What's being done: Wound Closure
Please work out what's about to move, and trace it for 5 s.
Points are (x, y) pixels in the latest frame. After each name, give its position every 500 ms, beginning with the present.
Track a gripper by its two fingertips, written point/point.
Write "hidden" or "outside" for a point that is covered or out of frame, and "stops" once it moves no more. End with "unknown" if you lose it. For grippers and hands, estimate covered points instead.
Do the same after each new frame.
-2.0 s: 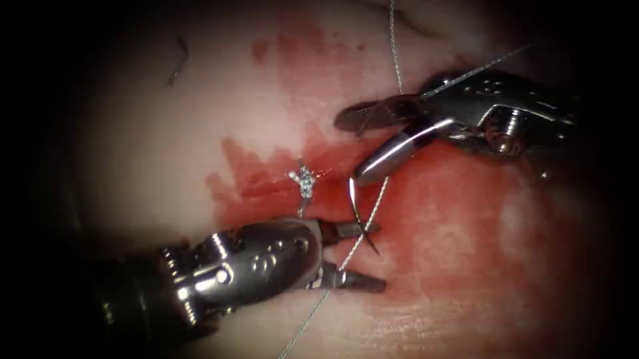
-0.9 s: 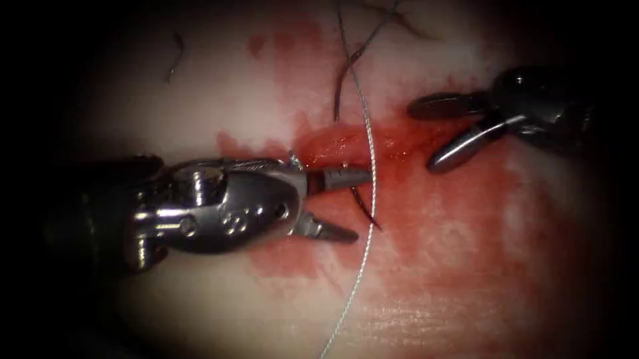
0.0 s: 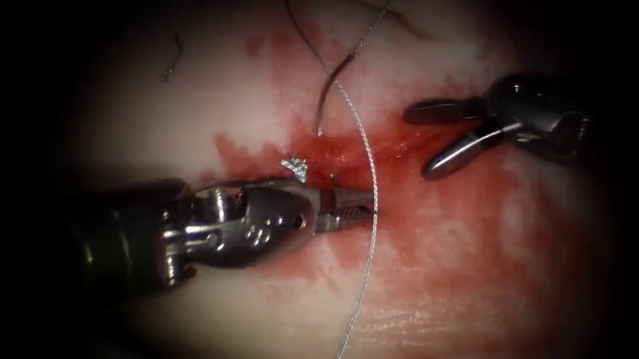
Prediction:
curved suture needle: (335, 146) (337, 167) (364, 235) (363, 219) (356, 180) (358, 159) (373, 161) (388, 164) (396, 167) (400, 169) (404, 171)
braided suture thread: (355, 145) (351, 140) (350, 140) (355, 138) (363, 136) (368, 133) (371, 130) (373, 126) stops
left gripper: (375, 199)/(373, 216) (386, 213)/(389, 233) (415, 254)/(422, 273) (415, 259)/(419, 280) (408, 254)/(407, 278) (406, 253)/(402, 278) (410, 256)/(405, 279) (414, 260)/(408, 280) (416, 263)/(410, 282) (420, 266)/(413, 284) (387, 235)/(385, 286)
right gripper: (403, 115)/(423, 175) (401, 128)/(420, 187) (401, 133)/(421, 192) (420, 135)/(441, 197) (445, 136)/(465, 202) (450, 135)/(468, 201) (427, 130)/(441, 189) (405, 125)/(414, 177) (380, 131)/(393, 170) (378, 138)/(384, 157) (384, 134)/(386, 146)

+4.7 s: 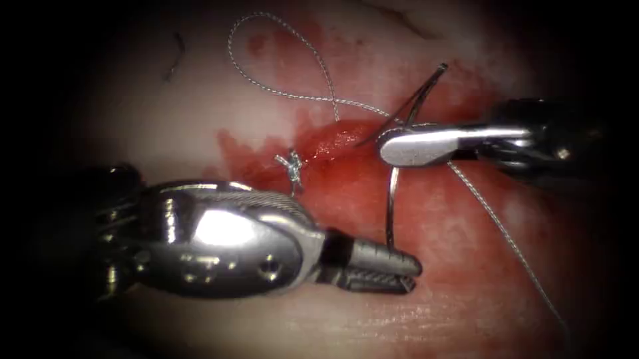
curved suture needle: (401, 170) (406, 171) (403, 174) (398, 178) (395, 179) (390, 175) (383, 164) (376, 154) (366, 128) (356, 104) (351, 103)
braided suture thread: (374, 125) (374, 125) (373, 126) (372, 127) (370, 128) (368, 131) (370, 133) (371, 135) (371, 137) (373, 138) (376, 141)
left gripper: (421, 267)/(414, 285) (365, 214)/(366, 286) (347, 189)/(349, 247) (339, 171)/(341, 199) (338, 154)/(339, 164) (341, 146)/(340, 156) (336, 146)/(333, 157) (331, 146)/(325, 157) (327, 157)/(320, 170) (325, 166)/(317, 180) (327, 164)/(319, 180)
right gripper: (379, 140)/(380, 151) (387, 130)/(390, 142) (387, 122)/(391, 137) (386, 114)/(390, 132) (385, 110)/(389, 130) (382, 106)/(386, 126) (374, 96)/(378, 116) (367, 86)/(369, 105) (360, 62)/(362, 80) (354, 42)/(356, 59) (349, 50)/(349, 69)

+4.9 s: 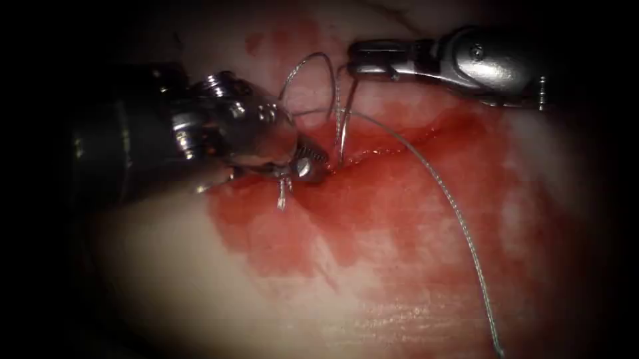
curved suture needle: (351, 103) (350, 104) (349, 105) (350, 105) (351, 108) (347, 120) (344, 128) (345, 146) (348, 175) (352, 207) (356, 239)
left gripper: (324, 160)/(316, 175) (339, 179)/(334, 200) (354, 199)/(353, 226) (359, 211)/(360, 241) (356, 216)/(357, 245) (343, 215)/(345, 241) (336, 218)/(342, 243) (328, 218)/(337, 243) (326, 218)/(333, 243) stops
right gripper: (349, 50)/(349, 69) (347, 49)/(347, 68) (344, 47)/(344, 67) (342, 46)/(342, 66) (340, 48)/(342, 68) (334, 64)/(337, 84) (328, 70)/(332, 90) (326, 87)/(331, 106) (326, 115)/(331, 134) (326, 147)/(332, 167) (326, 179)/(333, 199)

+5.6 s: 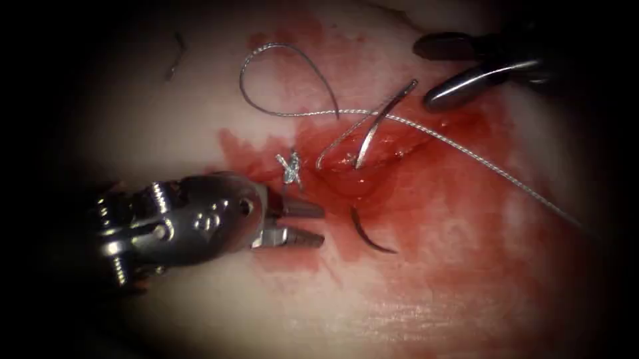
curved suture needle: (367, 172) (368, 164) (367, 163) (348, 142) (343, 132) (335, 145) (350, 156) (343, 178) (337, 193) (335, 182) (342, 189)
braided suture thread: (371, 130) (369, 128) (369, 128) (361, 116) (384, 135) (379, 140) (371, 138) (371, 140) (374, 143) (383, 148) (378, 140)
left gripper: (324, 211)/(323, 241) (368, 213)/(364, 247) (390, 207)/(385, 244) (379, 185)/(375, 211) (370, 177)/(367, 199) (359, 187)/(359, 210) (378, 206)/(374, 229) (374, 220)/(373, 244) (369, 227)/(371, 250) (365, 210)/(366, 232) (372, 218)/(375, 239)
right gripper: (414, 47)/(424, 104) (418, 70)/(429, 133) (410, 78)/(421, 140) (416, 104)/(430, 174) (392, 176)/(393, 186) (343, 173)/(346, 183) (345, 175)/(348, 184) (353, 174)/(356, 184) (362, 183)/(364, 194) (368, 216)/(370, 228) (342, 203)/(344, 216)

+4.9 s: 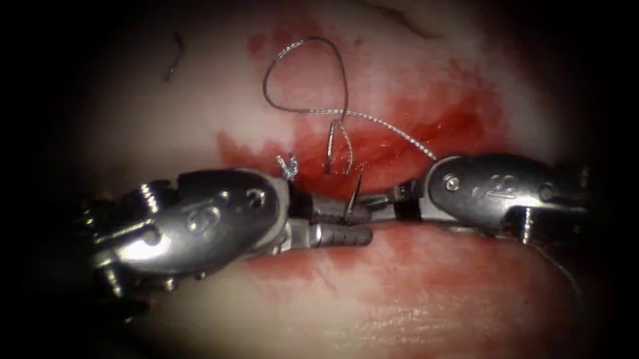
curved suture needle: (339, 185) (352, 205) (345, 239) (339, 193) (314, 94) hidden hidden (127, 216) (121, 235) (154, 187) hidden
braided suture thread: (379, 140) (371, 140) (368, 150) (365, 142) (365, 123) (381, 124) (376, 115) (355, 101) (350, 114) (378, 116) (368, 130)
left gripper: (370, 214)/(372, 236) (379, 231)/(384, 249) (384, 262)/(390, 278) (374, 251)/(375, 281) (353, 151)/(351, 191) (334, 39)/(333, 92) outside outside outside (114, 283)/(108, 297) outside
right gripper: (344, 203)/(346, 216) (332, 201)/(334, 212) (336, 198)/(338, 210) (338, 193)/(340, 204) (340, 190)/(342, 202) (341, 190)/(343, 202) (350, 184)/(354, 225) (372, 192)/(379, 266) (362, 165)/(365, 238) (370, 194)/(371, 220) (394, 214)/(397, 250)

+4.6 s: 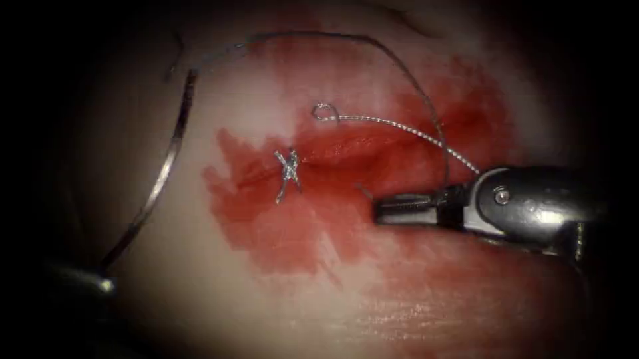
braided suture thread: (385, 116) (363, 134) (341, 152) (319, 170) (316, 174) (313, 178) (310, 182) (245, 182) (245, 182) (243, 182) (236, 179)
right gripper: (373, 203)/(374, 217) (399, 216)/(403, 258) (424, 229)/(431, 298) (449, 242)/(459, 339) outside outside outside outside (377, 210)/(378, 294) (354, 181)/(353, 258) (348, 214)/(347, 227)

